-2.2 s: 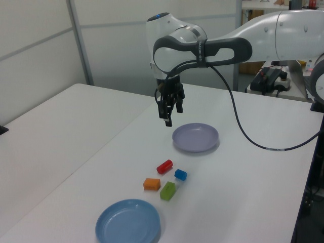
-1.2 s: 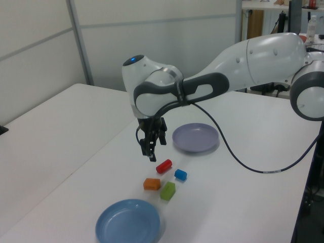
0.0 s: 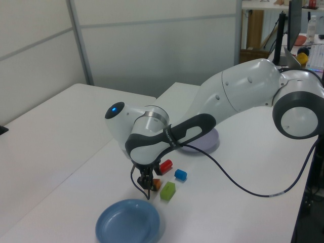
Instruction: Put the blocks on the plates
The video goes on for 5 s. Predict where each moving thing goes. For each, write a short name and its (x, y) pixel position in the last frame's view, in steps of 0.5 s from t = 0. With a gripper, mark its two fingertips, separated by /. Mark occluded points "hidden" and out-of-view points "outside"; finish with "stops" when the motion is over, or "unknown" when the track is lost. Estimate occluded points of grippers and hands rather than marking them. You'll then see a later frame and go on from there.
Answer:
orange block: (153, 184) (152, 180) (147, 174) (135, 188) (130, 207) (128, 216) stops
gripper: (160, 174)/(154, 190) (160, 180)/(158, 187) (156, 168)/(153, 175) (141, 187)/(139, 195) (135, 206)/(133, 215) (132, 205)/(128, 223) (156, 164)/(148, 185) (170, 166)/(161, 186) (172, 172)/(163, 192) (171, 174)/(162, 194) (171, 175)/(164, 195)

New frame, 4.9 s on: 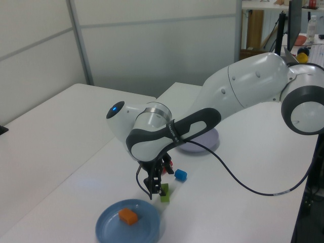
green block: (165, 193) (165, 193) (165, 194) (164, 194) (158, 187) (145, 188) (134, 215) (130, 225) stops
gripper: (171, 174)/(164, 194) (171, 175)/(163, 195) (170, 180)/(163, 201) (170, 187)/(164, 204) (166, 185)/(161, 199) (152, 175)/(146, 191) (134, 211)/(129, 230) (138, 214)/(132, 236) (142, 181)/(132, 204) (168, 147)/(157, 164) (164, 153)/(152, 170)

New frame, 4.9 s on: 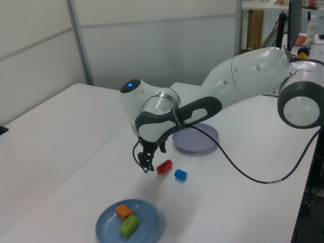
red cylinder: (165, 167) (165, 167) (165, 167) (166, 160) (173, 141) (188, 135) (187, 140) stops
gripper: (164, 153)/(152, 169) (169, 158)/(158, 175) (172, 159)/(162, 176) (172, 160)/(164, 173) (180, 134)/(171, 144) (195, 132)/(186, 142) (197, 126)/(185, 139) (195, 131)/(185, 145) (187, 153)/(179, 170) (188, 164)/(182, 181) (187, 172)/(184, 181)

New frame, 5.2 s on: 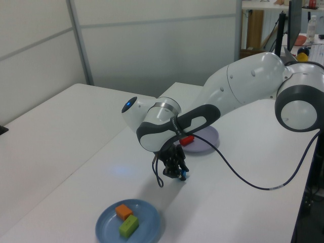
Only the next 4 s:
blue block: (181, 174) (179, 151) (192, 137) (197, 139) (197, 142) stops
gripper: (187, 172)/(184, 179) (185, 150)/(181, 157) (199, 131)/(195, 137) (204, 138)/(199, 144) (202, 126)/(192, 140) (180, 113)/(168, 125) (179, 112)/(166, 124) (177, 114)/(164, 126) (177, 115)/(164, 127)

